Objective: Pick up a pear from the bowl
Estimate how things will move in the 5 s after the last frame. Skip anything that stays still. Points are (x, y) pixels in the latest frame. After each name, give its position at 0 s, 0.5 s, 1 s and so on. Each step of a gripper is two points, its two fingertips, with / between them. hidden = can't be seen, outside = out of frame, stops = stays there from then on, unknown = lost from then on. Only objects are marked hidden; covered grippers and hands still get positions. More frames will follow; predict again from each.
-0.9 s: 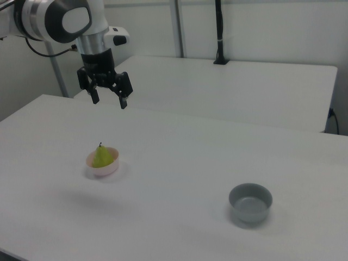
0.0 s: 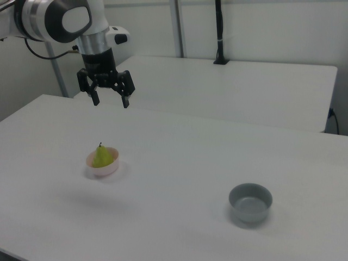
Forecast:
green pear: (102, 158) (102, 158) (102, 158) (102, 158) (102, 158) (102, 157) (101, 156) (104, 145) (107, 127) (111, 109) (137, 116)
gripper: (126, 107)/(99, 104) (117, 113)/(88, 115) (110, 123)/(82, 125) (110, 136)/(84, 135) (112, 151)/(88, 151) (110, 158)/(90, 158) (109, 159)/(93, 159) (106, 143)/(90, 142) (105, 122)/(87, 121) (109, 106)/(91, 105) (147, 109)/(127, 109)

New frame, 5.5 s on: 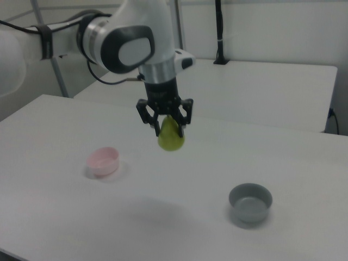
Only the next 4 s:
green pear: (171, 135) (184, 159) (196, 183) (197, 187) stops
gripper: (182, 136)/(161, 135) (204, 168)/(184, 167) (208, 185)/(189, 181) (204, 188)/(186, 185) (206, 180)/(179, 175) (192, 152)/(164, 143) (150, 113)/(127, 103) (136, 99)/(112, 90) (129, 104)/(104, 98)

